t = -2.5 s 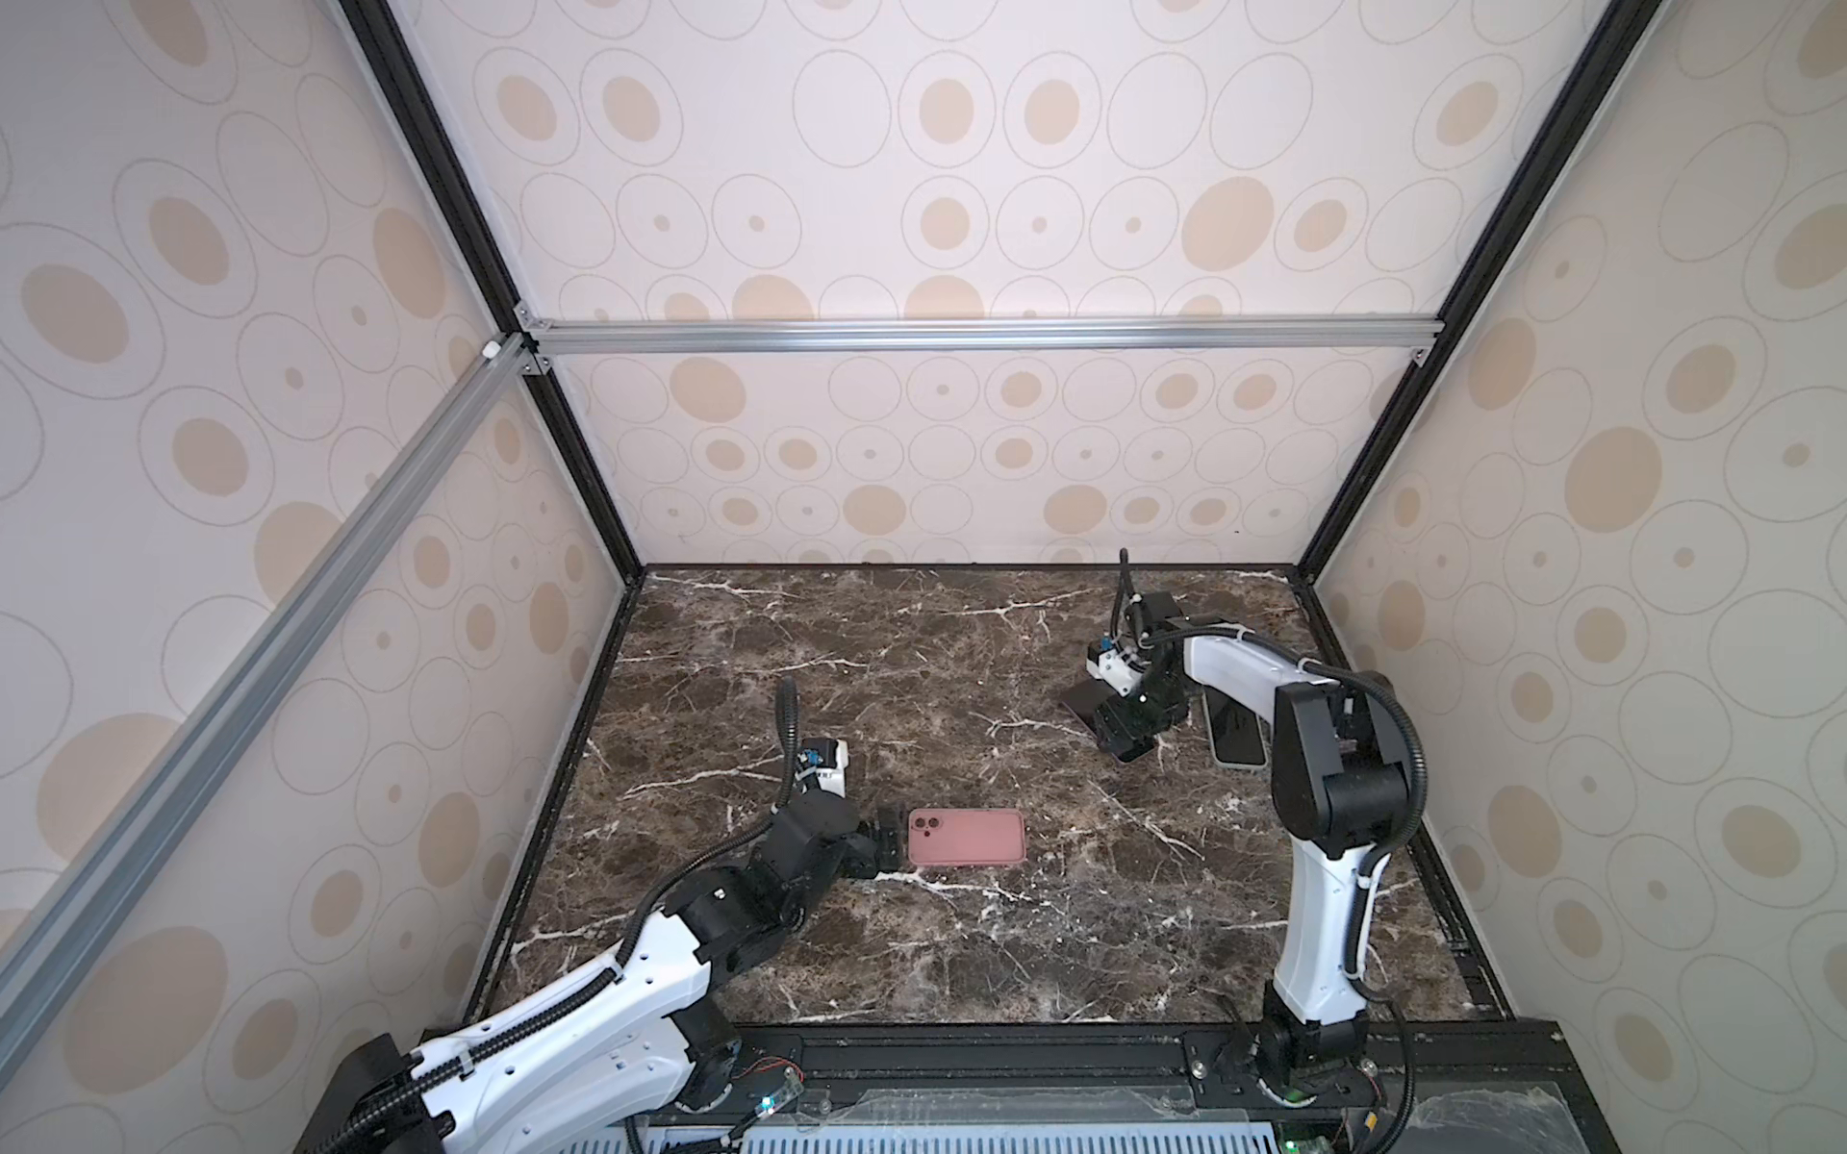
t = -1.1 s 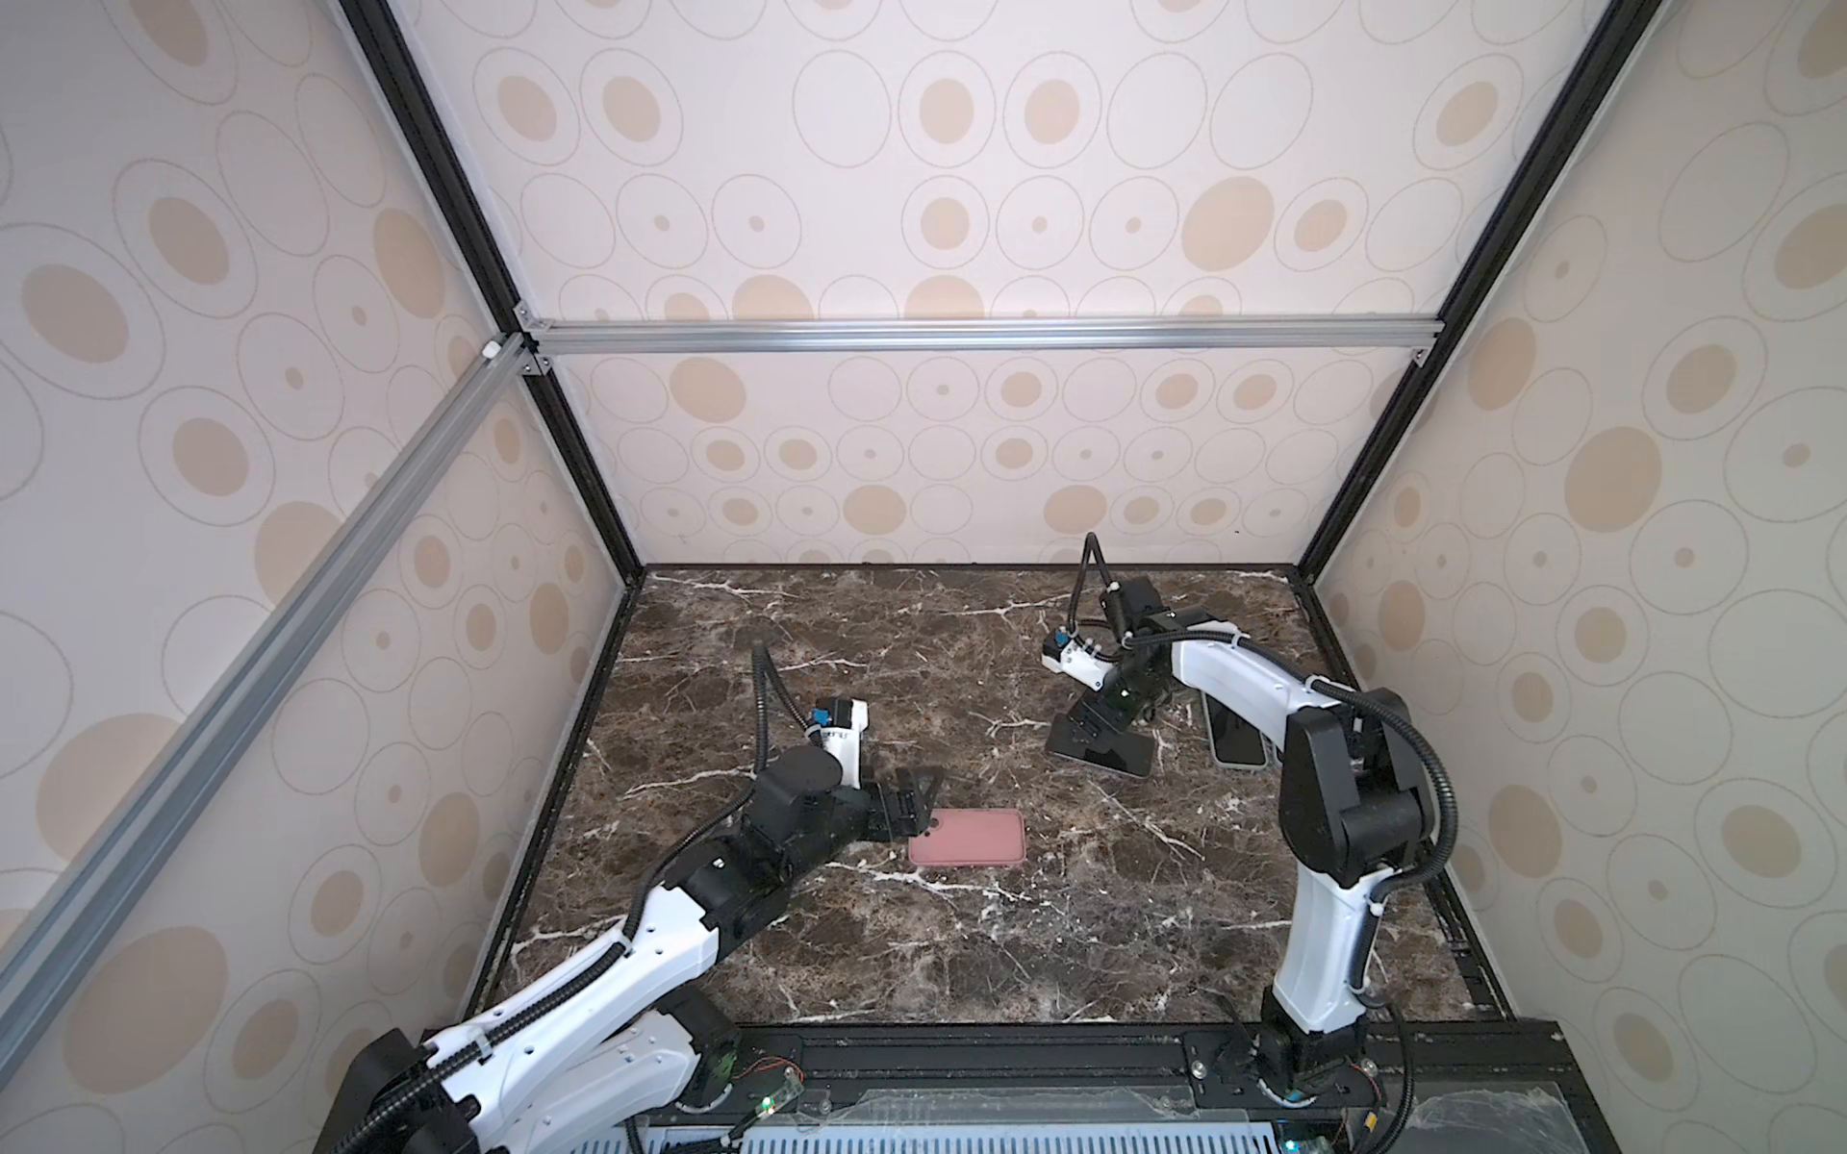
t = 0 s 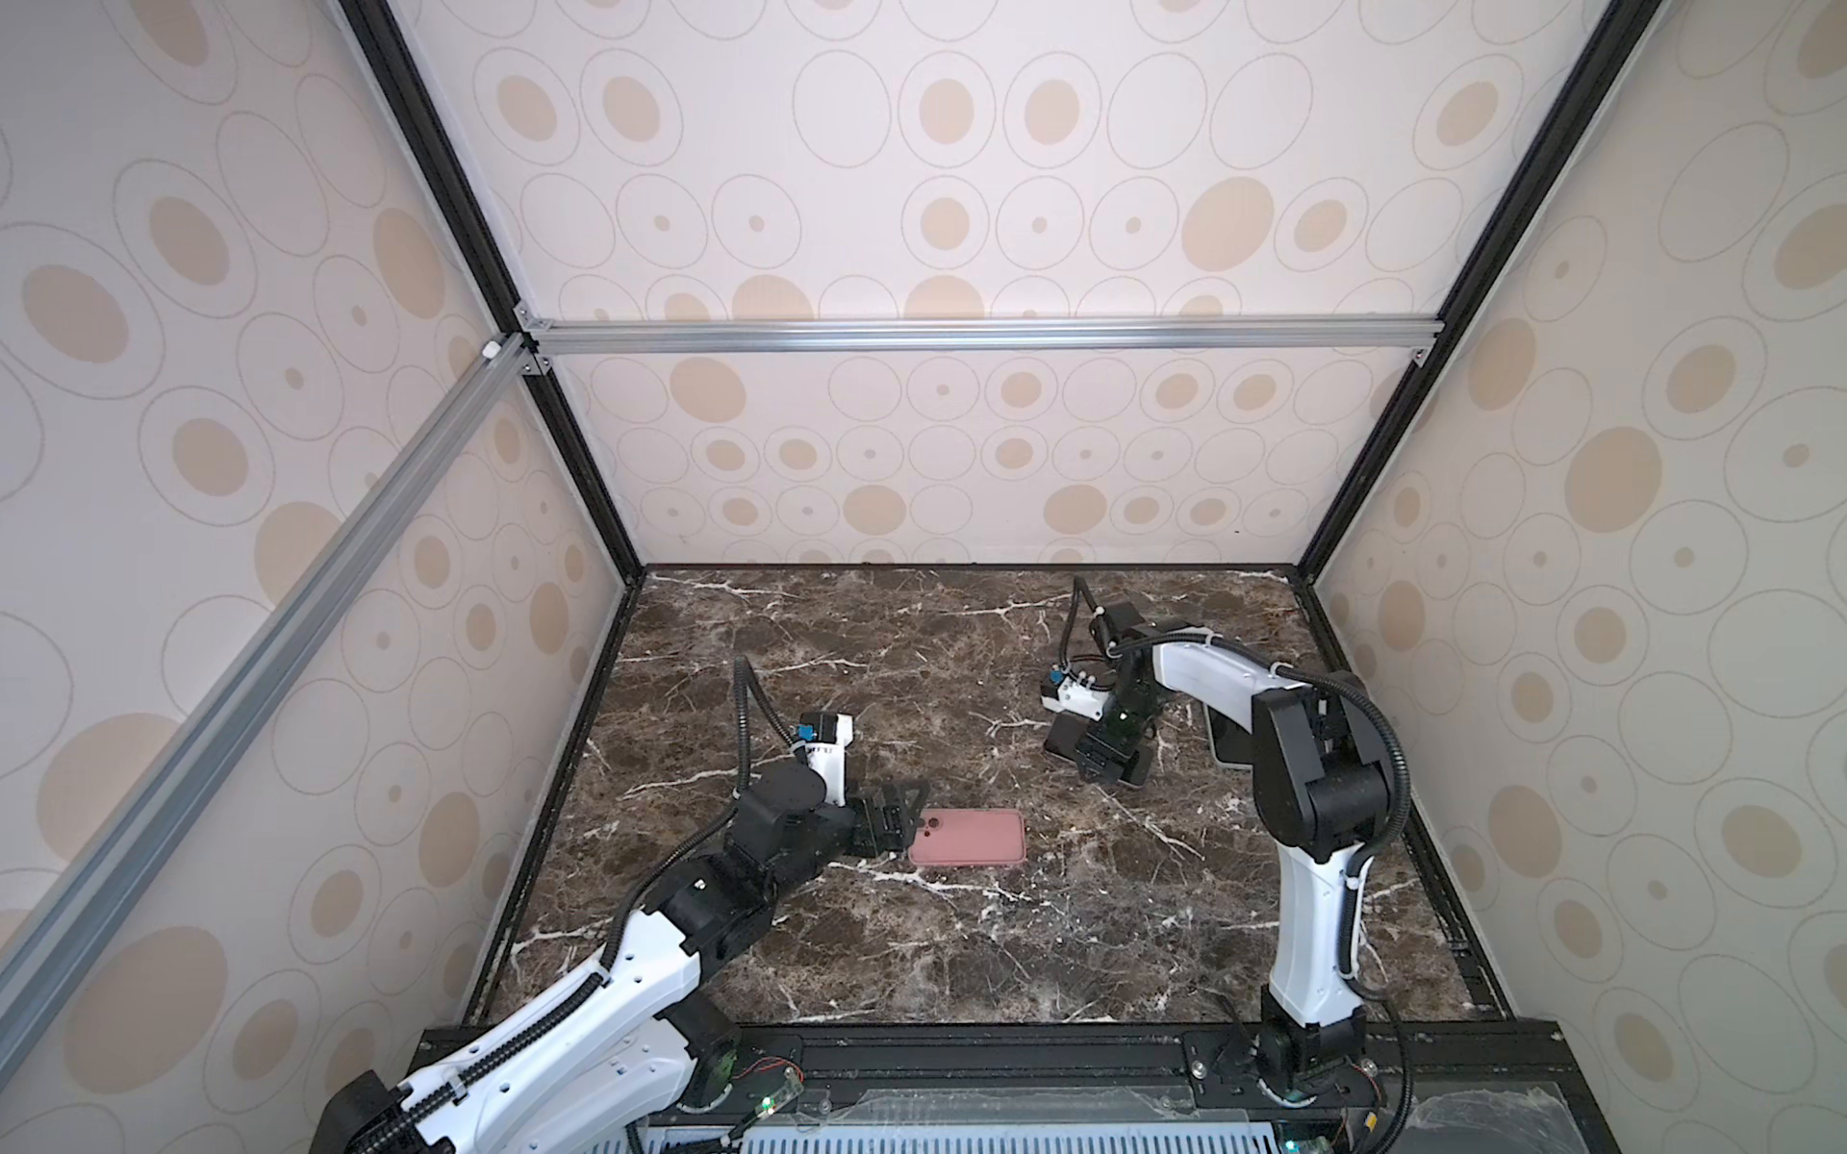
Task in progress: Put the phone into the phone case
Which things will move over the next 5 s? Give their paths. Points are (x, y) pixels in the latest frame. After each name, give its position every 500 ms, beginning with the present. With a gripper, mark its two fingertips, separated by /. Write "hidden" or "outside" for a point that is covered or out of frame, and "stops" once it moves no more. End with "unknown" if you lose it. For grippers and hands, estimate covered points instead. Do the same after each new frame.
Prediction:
black smartphone: (1100, 750) (1092, 753) (1085, 756) (1079, 751) (1061, 750) (1027, 759) (1003, 767) (1002, 767) (1006, 758) (1007, 781) (1007, 813)
robot's left gripper: (857, 780)/(923, 784) (855, 782)/(921, 785) (853, 783)/(918, 785) (870, 785)/(931, 787) (906, 764)/(959, 764) (952, 746)/(983, 748) (966, 745)/(974, 745) (967, 743)/(971, 743) (979, 730)/(983, 732) (976, 763)/(978, 766) (989, 812)/(991, 817)
robot's right gripper: (1086, 780)/(1112, 736) (1085, 783)/(1111, 741) (1084, 781)/(1111, 748) (1070, 787)/(1102, 761) (1051, 774)/(1085, 744) (1015, 790)/(1045, 749) (991, 796)/(1021, 751) (989, 802)/(1026, 745) (1019, 809)/(1055, 741) (1050, 777)/(1067, 732) (1037, 790)/(1043, 757)

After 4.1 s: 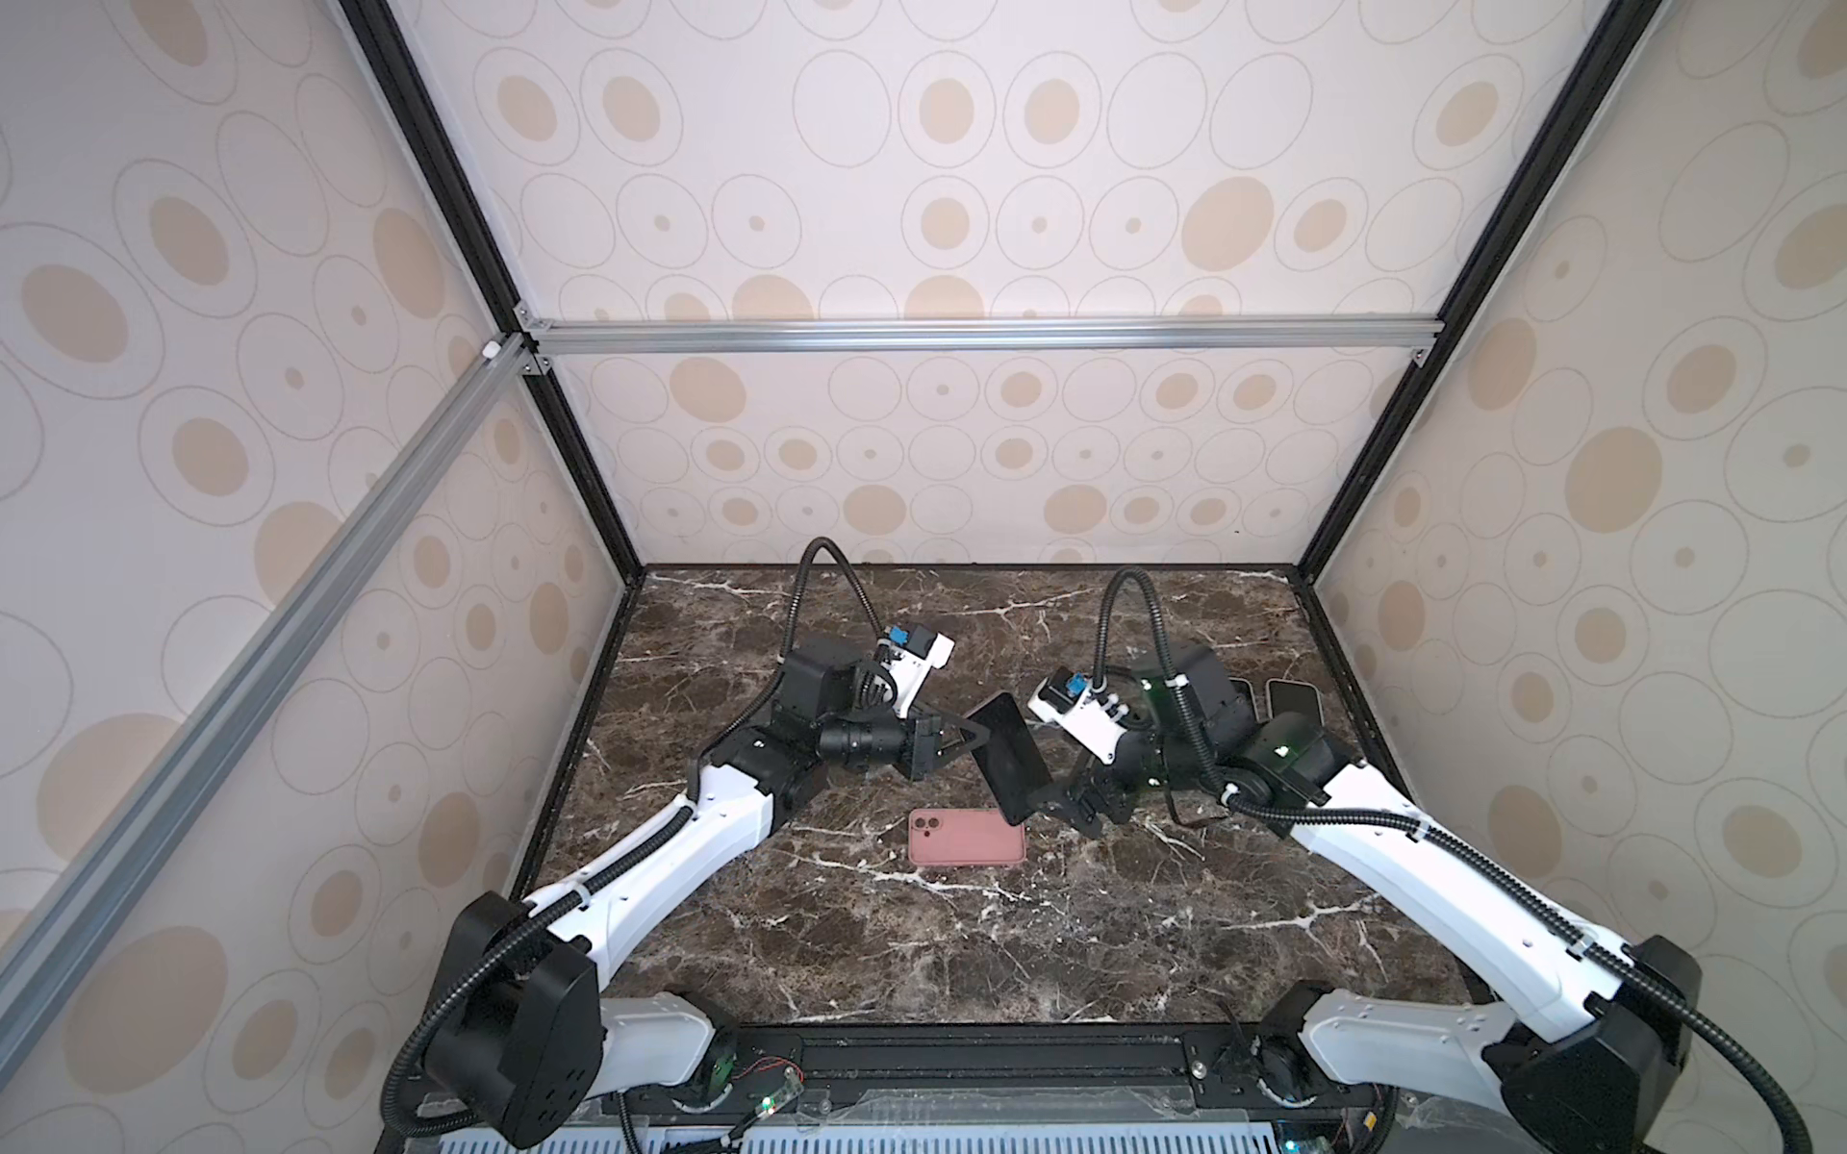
black smartphone: (1007, 756) (1007, 788) (1007, 819) (1007, 851) (1002, 861) (998, 831) (992, 777) (990, 746) (997, 754) (1004, 766) (1017, 795)
robot's left gripper: (981, 731)/(984, 733) (978, 775)/(981, 778) (988, 815)/(990, 819) (993, 817)/(995, 822) (990, 828)/(992, 833) (970, 783)/(995, 824) (939, 769)/(967, 797) (952, 780)/(966, 800) (963, 793)/(965, 797) (966, 804)/(968, 808) (970, 827)/(972, 832)
robot's right gripper: (1032, 801)/(1065, 739) (1046, 777)/(1060, 735) (1035, 792)/(1039, 764) (1018, 807)/(1018, 795) (1013, 820)/(1012, 814) (1008, 784)/(1008, 780) (1023, 729)/(1023, 726) (1027, 706)/(1027, 702) (1029, 709)/(1028, 704) (1053, 733)/(1052, 702) (1057, 760)/(1053, 742)

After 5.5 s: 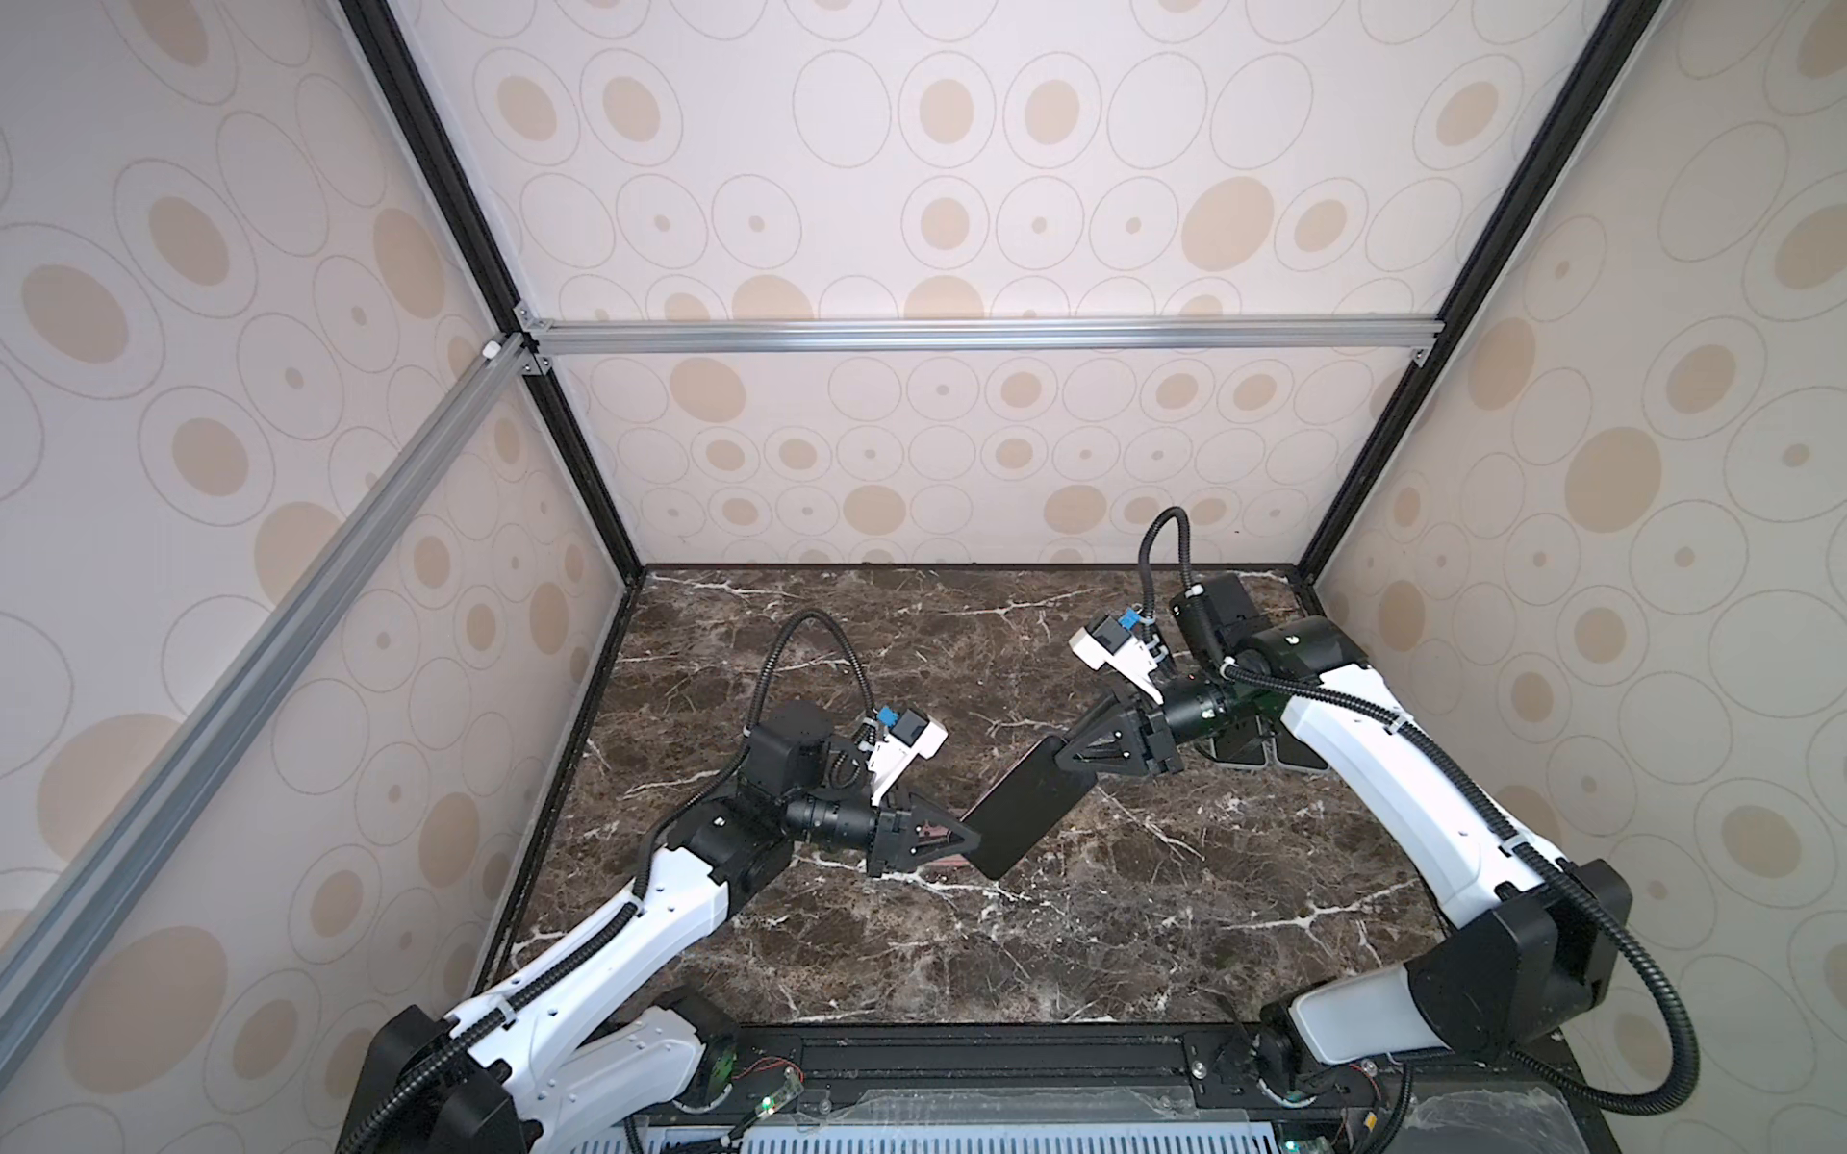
black smartphone: (1025, 805) (1022, 802) (1016, 802) (1007, 790) (995, 793) (983, 800) (977, 811) (967, 816) stops
robot's left gripper: (974, 833)/(975, 838) (966, 821)/(972, 831) (912, 794)/(950, 807) (877, 798)/(921, 799) (878, 825)/(915, 822) (886, 837)/(914, 834) (899, 842)/(919, 839) stops
robot's right gripper: (1058, 762)/(1056, 754) (1054, 760)/(1053, 757) (1048, 765)/(1050, 763) (1039, 758)/(1042, 758) (1026, 771)/(1029, 772) (1014, 777)/(1018, 778) (1009, 788)/(1013, 789) (999, 792)/(1003, 794) (993, 793)/(996, 795) (995, 797)/(1003, 800) (996, 812)/(1013, 813)

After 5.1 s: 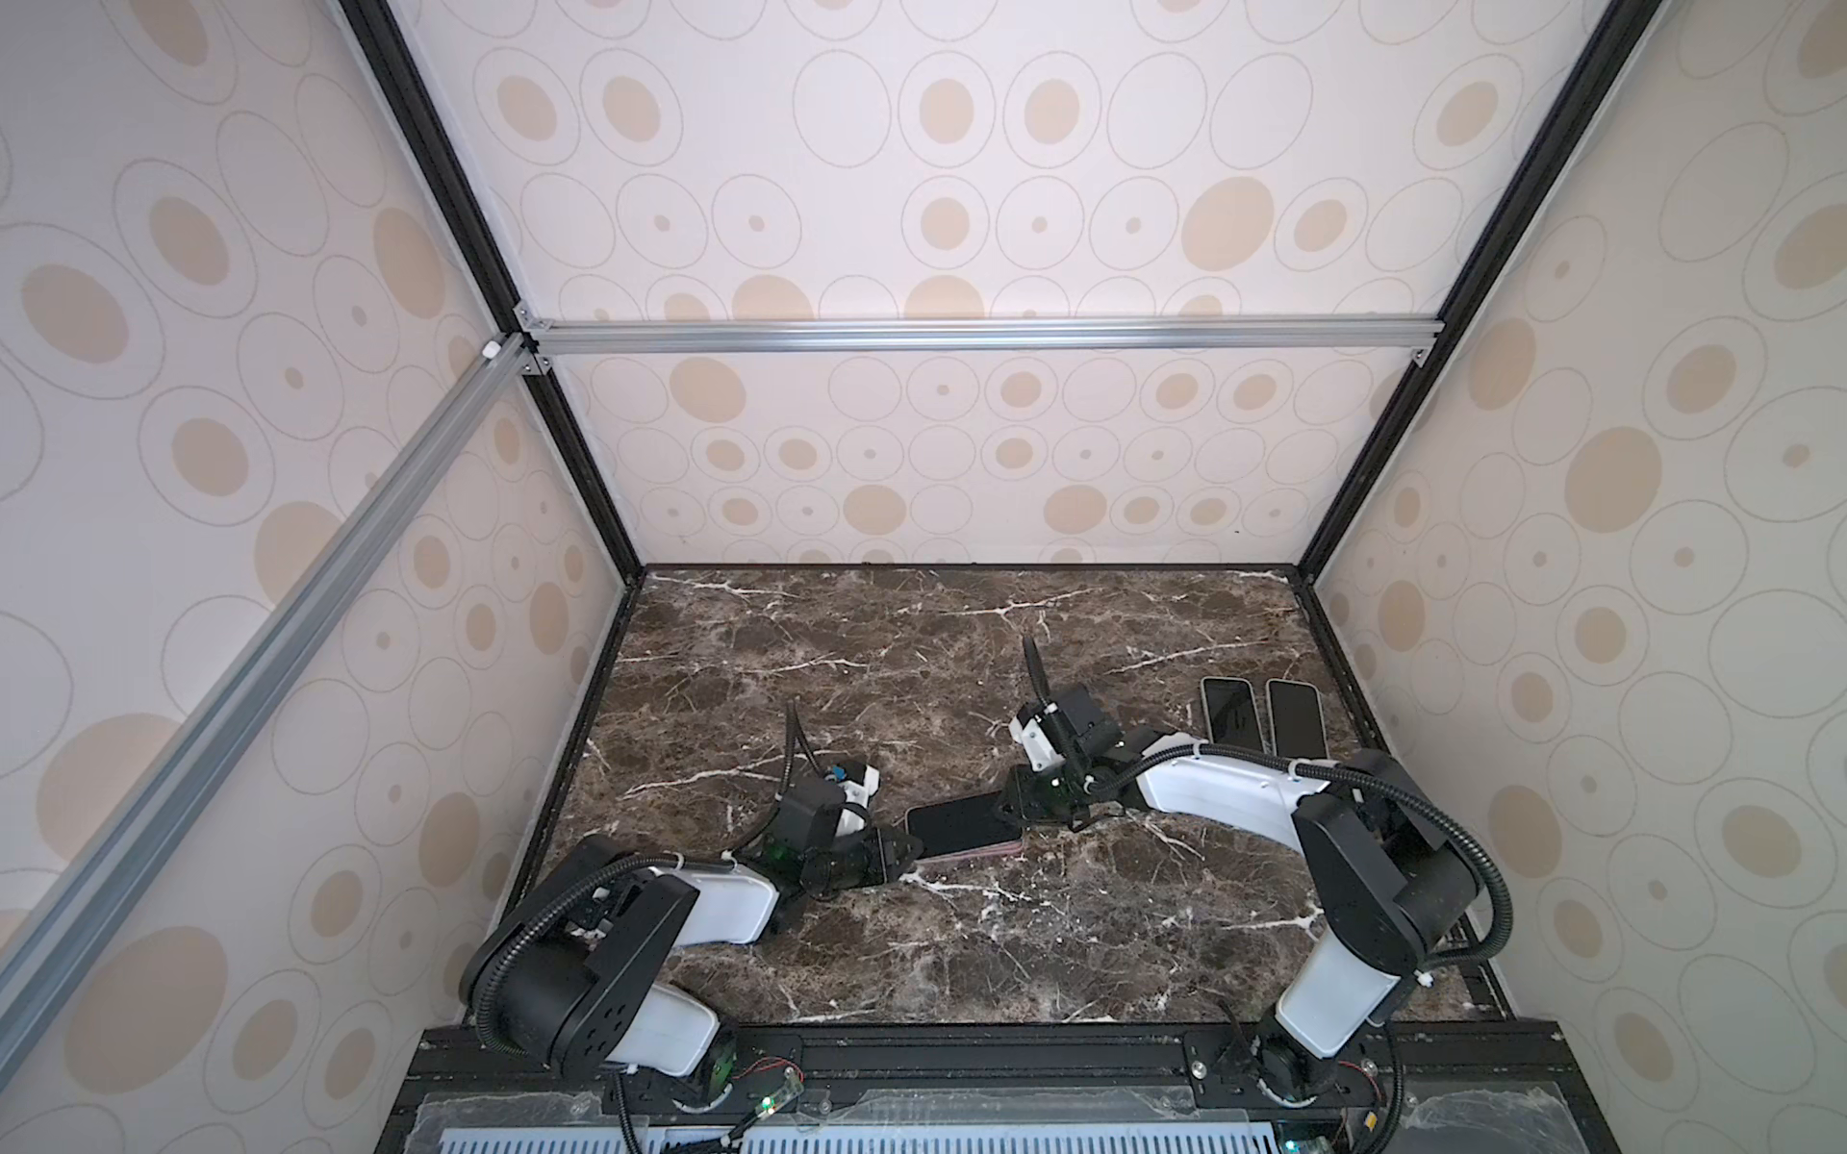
robot's right gripper: (996, 813)/(1014, 813) (1007, 829)/(1034, 825) (1021, 829)/(1035, 827) (1019, 837)/(1032, 835) stops

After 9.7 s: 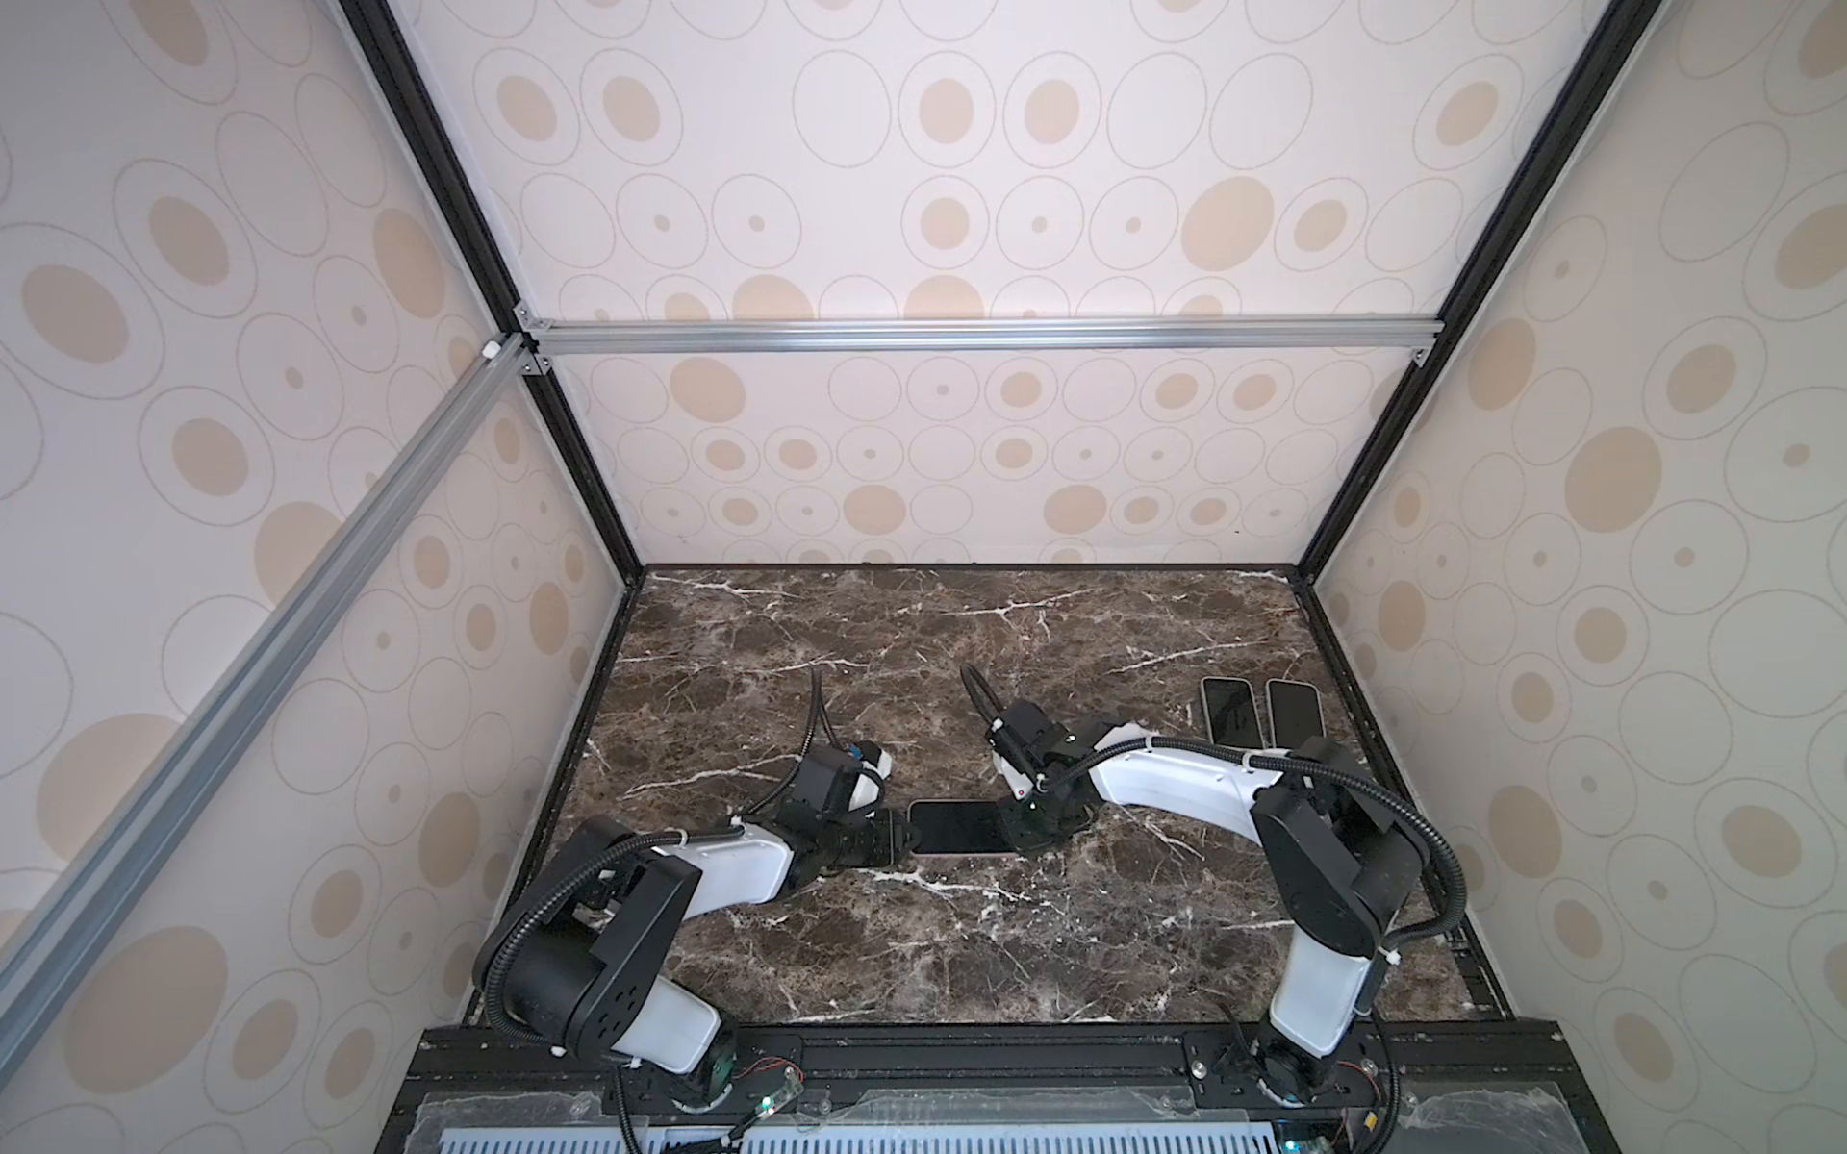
robot's left gripper: (908, 839)/(920, 839) (898, 837)/(923, 836) (902, 824)/(919, 823) (908, 819)/(918, 818) (909, 819)/(918, 818) (910, 819)/(917, 819) (909, 819)/(917, 819) (907, 819)/(920, 818) (893, 814)/(917, 813) (835, 794)/(897, 790) (790, 794)/(861, 785)
robot's right gripper: (1019, 846)/(1031, 843) (1033, 818)/(1050, 814) (1019, 808)/(1031, 807) (1014, 807)/(1024, 806) (1014, 807)/(1020, 807) (1012, 811)/(1019, 810) (1014, 814)/(1020, 813) (977, 796)/(983, 795) (977, 811)/(1009, 795) (968, 834)/(1006, 785) (960, 864)/(987, 802)

